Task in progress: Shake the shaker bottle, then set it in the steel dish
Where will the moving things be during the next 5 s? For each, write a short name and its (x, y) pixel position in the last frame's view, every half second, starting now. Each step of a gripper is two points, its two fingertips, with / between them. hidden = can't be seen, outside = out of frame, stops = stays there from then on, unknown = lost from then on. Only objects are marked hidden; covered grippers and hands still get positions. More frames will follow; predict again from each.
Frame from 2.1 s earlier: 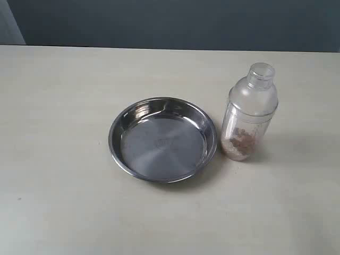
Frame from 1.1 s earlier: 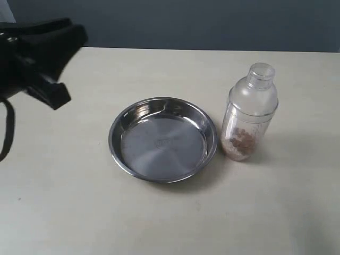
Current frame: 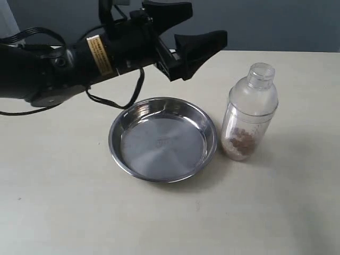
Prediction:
clear plastic shaker bottle: (249, 113) (249, 113) (249, 113) (249, 113) (249, 113) (249, 113) (248, 111) (252, 114) (258, 114) (264, 113) (265, 112)
robot's left gripper: (200, 5)/(233, 30) (249, 31)/(280, 56) (263, 51)/(286, 82) (263, 63)/(284, 92) (261, 74)/(281, 101) (259, 84)/(277, 109) (256, 94)/(273, 120) (264, 103)/(281, 131) (275, 105)/(295, 134) (277, 109)/(295, 134) (277, 113)/(296, 135)

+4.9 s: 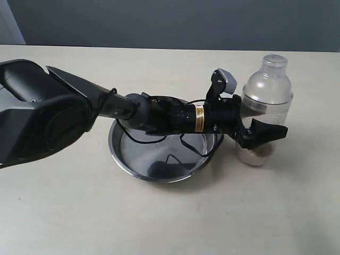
clear plastic shaker bottle: (264, 111) (257, 78) (228, 27) (186, 29) (145, 32) (153, 50) (155, 30) (155, 63) (156, 76) (157, 91) (160, 70)
robot's left gripper: (276, 111)/(295, 131) (266, 79)/(288, 103) (212, 8)/(239, 29) (161, 15)/(194, 31) (149, 27)/(184, 38) (148, 1)/(189, 15) (148, 66)/(183, 79) (156, 28)/(195, 40) (156, 68)/(190, 86) (146, 44)/(184, 57) (146, 65)/(184, 80)

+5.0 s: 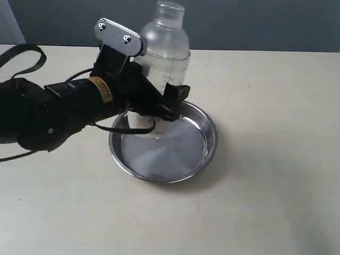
clear plastic shaker bottle: (160, 70) (173, 81) (157, 73) (164, 63) (171, 53) (171, 72) (176, 30) (177, 65) (170, 83) (173, 24) (171, 63)
robot's left gripper: (146, 65)/(184, 80) (161, 76)/(197, 95) (154, 78)/(191, 88) (138, 28)/(179, 35) (166, 76)/(203, 94) (166, 53)/(205, 69) (172, 26)/(213, 47) (174, 64)/(211, 81) (168, 65)/(205, 84) (164, 73)/(200, 87) (167, 50)/(206, 62)

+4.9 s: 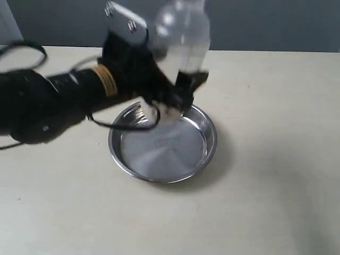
clear plastic shaker bottle: (177, 54) (150, 98) (147, 69) (161, 81) (170, 79) (170, 44) (169, 21) (166, 29) (165, 72) (161, 91) (164, 66)
robot's left gripper: (170, 49)/(208, 69) (147, 95)/(182, 108) (151, 74)/(190, 85) (149, 79)/(187, 90) (149, 74)/(186, 83) (164, 28)/(205, 50) outside (158, 10)/(202, 27) (161, 53)/(199, 70) (157, 12)/(200, 24) outside

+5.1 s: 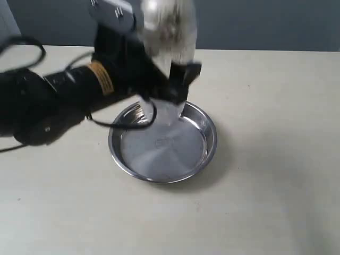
clear plastic shaker bottle: (167, 52) (176, 81) (177, 90) (167, 101) (167, 103) (173, 105) (174, 107) stops
robot's left gripper: (163, 47)/(202, 62) (171, 76)/(205, 94) (172, 85)/(204, 101) (162, 96)/(193, 108) (162, 97)/(194, 110) (167, 98)/(198, 114) (165, 96)/(200, 116) (165, 84)/(202, 105) (155, 46)/(197, 71) (126, 43)/(128, 44) (76, 26)/(77, 26)

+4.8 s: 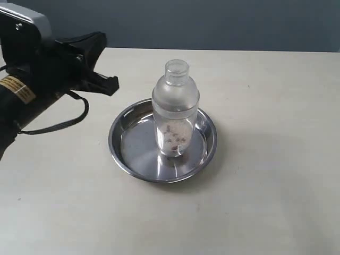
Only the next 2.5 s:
robot's left gripper: (102, 32)/(102, 32) (35, 25)/(35, 25) outside outside outside outside

